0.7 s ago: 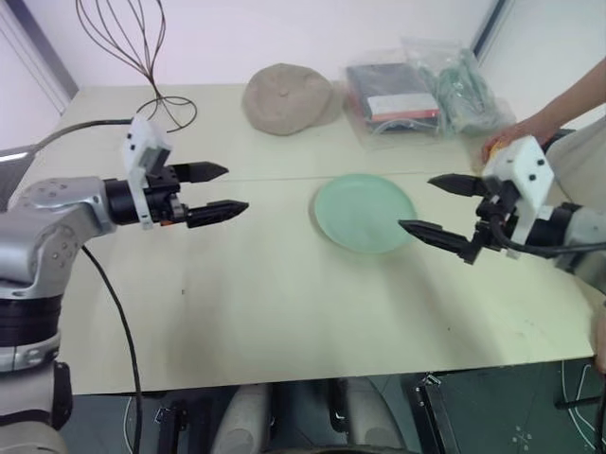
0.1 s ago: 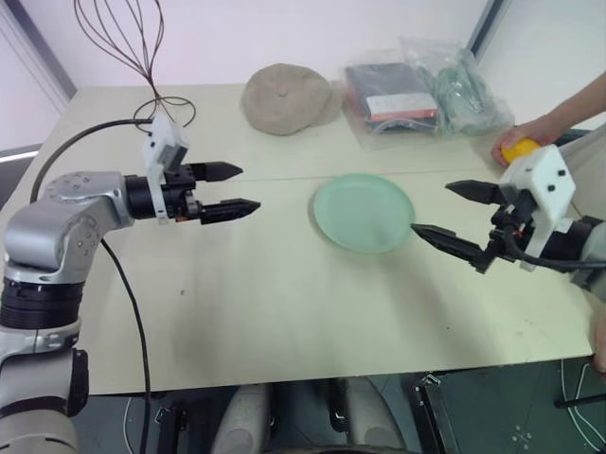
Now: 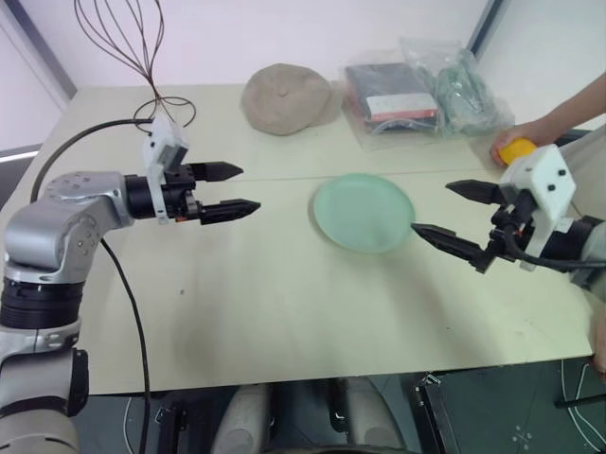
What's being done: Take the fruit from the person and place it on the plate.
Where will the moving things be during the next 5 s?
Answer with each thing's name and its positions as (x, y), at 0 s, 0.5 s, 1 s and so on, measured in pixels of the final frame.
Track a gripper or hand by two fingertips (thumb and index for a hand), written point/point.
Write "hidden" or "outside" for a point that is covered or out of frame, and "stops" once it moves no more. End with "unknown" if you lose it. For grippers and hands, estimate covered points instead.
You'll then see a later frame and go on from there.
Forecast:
yellow mango: (519, 154) (520, 153) (463, 122) (387, 97) (374, 101) (377, 101) (377, 99) (369, 131) (370, 193) (376, 200) (380, 204)
left gripper: (243, 170)/(260, 204) (252, 167)/(269, 201) (261, 163)/(278, 196) (267, 156)/(284, 189) (268, 154)/(286, 187) (265, 154)/(283, 187) (262, 155)/(282, 188) stops
right gripper: (445, 186)/(411, 225) (454, 186)/(418, 225) (463, 184)/(425, 223) (460, 142)/(416, 169) (428, 121)/(381, 134) (396, 114)/(355, 127) (376, 106)/(343, 119) (370, 134)/(345, 148) (377, 187)/(352, 202) (398, 182)/(365, 198) (411, 179)/(373, 196)
human hand on the left: (499, 148)/(497, 163) (497, 147)/(499, 163) (442, 105)/(437, 126) (375, 73)/(358, 87) (365, 83)/(347, 88) (368, 84)/(351, 87) (368, 80)/(350, 85) (414, 105)/(398, 105) (520, 163)/(508, 153) (523, 169)/(507, 154) (526, 172)/(507, 155)

